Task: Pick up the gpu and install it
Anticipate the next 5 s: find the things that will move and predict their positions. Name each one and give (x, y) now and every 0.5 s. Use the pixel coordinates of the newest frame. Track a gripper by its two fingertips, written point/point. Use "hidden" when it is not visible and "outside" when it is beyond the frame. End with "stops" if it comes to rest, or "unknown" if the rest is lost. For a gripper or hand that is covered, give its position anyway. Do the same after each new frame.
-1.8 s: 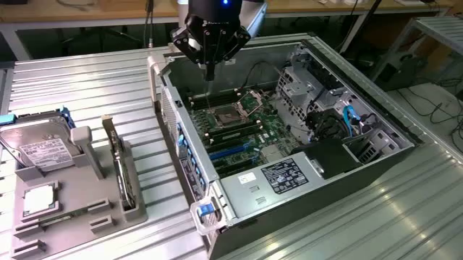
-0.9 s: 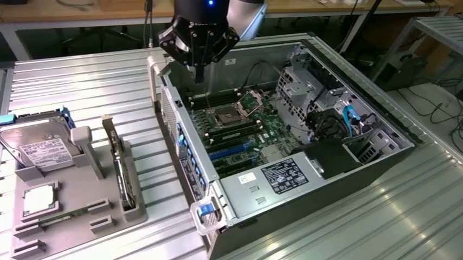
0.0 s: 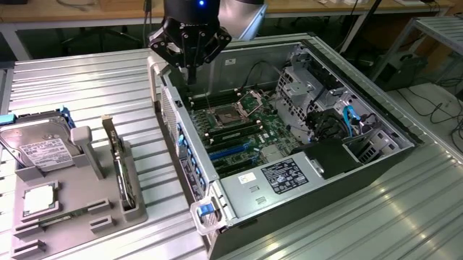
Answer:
gripper: (190, 81)/(189, 81) (184, 82)/(184, 82) (179, 83)/(178, 83) (173, 84)/(172, 84) (167, 85)/(167, 85) (162, 86)/(162, 86) (157, 87)/(157, 87) (152, 88)/(152, 88) (148, 89)/(148, 89) (145, 90)/(144, 90) (141, 90)/(141, 90)

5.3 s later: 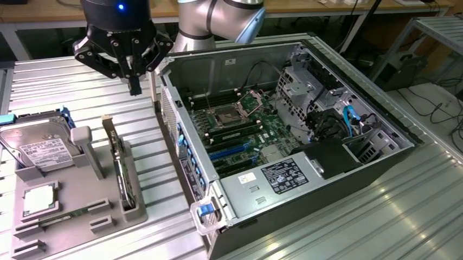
gripper: (137, 91)/(137, 91) (131, 92)/(131, 92) (125, 93)/(125, 94) (119, 95)/(119, 95) (113, 96)/(113, 96) (107, 97)/(107, 97) (102, 99)/(101, 99) (97, 99)/(96, 100) (97, 100)/(96, 100) (98, 105)/(97, 105) (99, 112)/(98, 113)

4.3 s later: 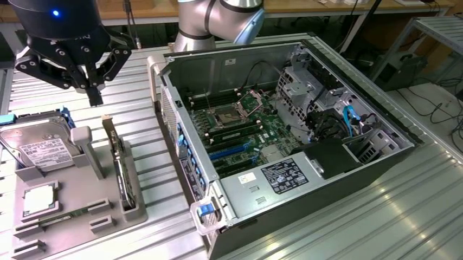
gripper: (97, 102)/(97, 102) (98, 110)/(98, 110) (99, 115)/(98, 115) (99, 116)/(99, 116) (99, 116)/(99, 116) (99, 116)/(99, 116) (106, 114)/(91, 117) (113, 114)/(85, 120) (114, 116)/(86, 122) (114, 117)/(86, 123) (115, 121)/(88, 127)

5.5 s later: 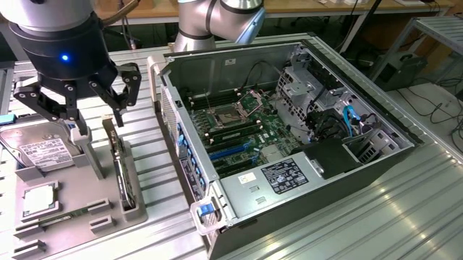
gripper: (119, 124)/(87, 131) (120, 128)/(89, 135) (121, 132)/(90, 139) (122, 136)/(92, 143) (124, 143)/(94, 151) (126, 147)/(96, 155) (126, 150)/(97, 158) (127, 153)/(99, 161) (128, 156)/(100, 164) (129, 159)/(101, 166) (130, 162)/(103, 169)

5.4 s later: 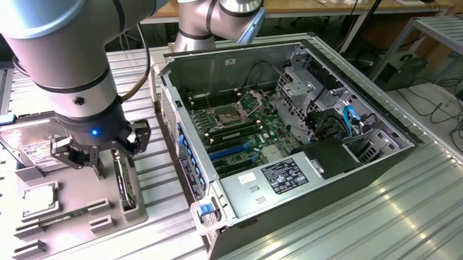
gripper: (131, 164)/(104, 171) (131, 167)/(105, 174) (132, 170)/(106, 178) (132, 170)/(107, 177) (133, 172)/(108, 179) (134, 174)/(109, 182) (134, 174)/(109, 182) (135, 175)/(110, 182) (135, 175)/(111, 182) (133, 176)/(114, 182) (131, 177)/(116, 181)

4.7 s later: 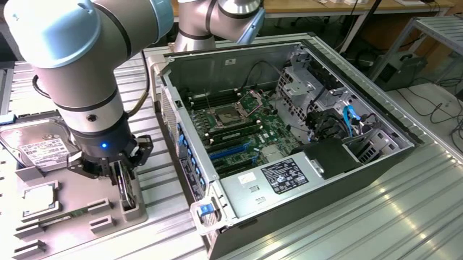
graphics card with metal bracket: (120, 167) (120, 167) (120, 167) (120, 167) (120, 167) (120, 167) (119, 164) (117, 160) (116, 157) (114, 154) (112, 150)
gripper: (132, 176)/(115, 181) (131, 177)/(116, 181) (130, 177)/(120, 181) (130, 178)/(120, 180) (130, 178)/(120, 180) (130, 177)/(120, 180) (129, 174)/(119, 177) (128, 171)/(117, 174) (126, 166)/(116, 169) (125, 162)/(114, 165) (123, 158)/(112, 161)

